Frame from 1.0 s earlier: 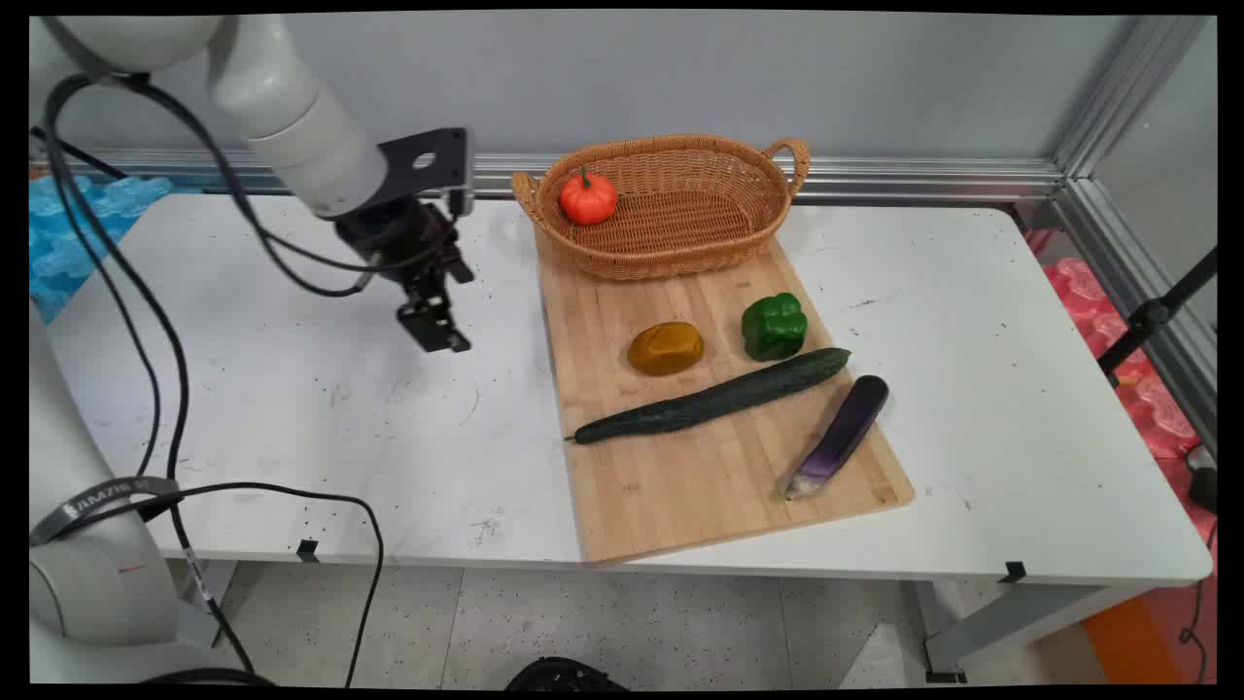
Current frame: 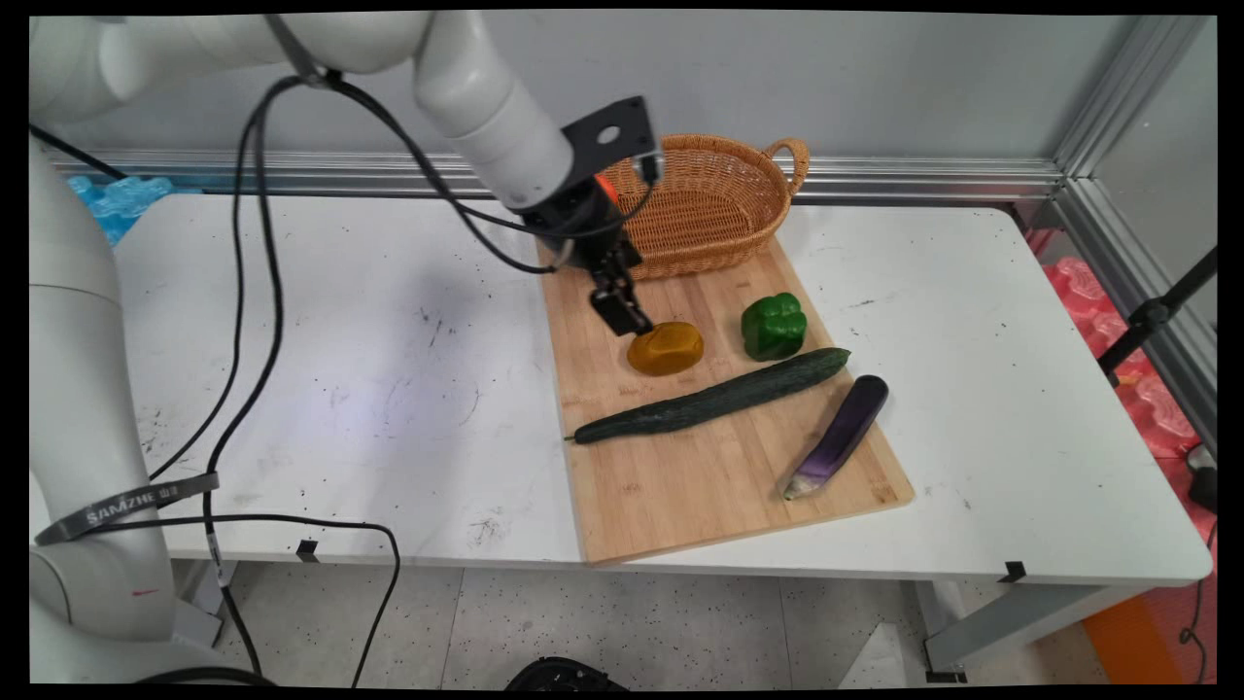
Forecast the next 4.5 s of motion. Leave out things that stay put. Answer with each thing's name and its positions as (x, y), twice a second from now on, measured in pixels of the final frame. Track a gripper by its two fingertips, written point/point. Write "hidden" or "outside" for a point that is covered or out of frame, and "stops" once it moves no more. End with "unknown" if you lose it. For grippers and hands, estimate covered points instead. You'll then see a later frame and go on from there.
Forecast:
yellow-brown potato: (665, 348) (665, 348) (665, 348) (665, 348) (666, 347) (671, 333) (684, 288) (706, 218) (703, 171) (684, 154)
robot gripper: (641, 331)/(634, 262) (673, 349)/(661, 279) (678, 366)/(667, 297) (682, 373)/(669, 312) (681, 370)/(673, 328) (687, 356)/(679, 315) (700, 310)/(690, 269) (722, 241)/(710, 201) (716, 192)/(705, 156) (694, 175)/(686, 140)

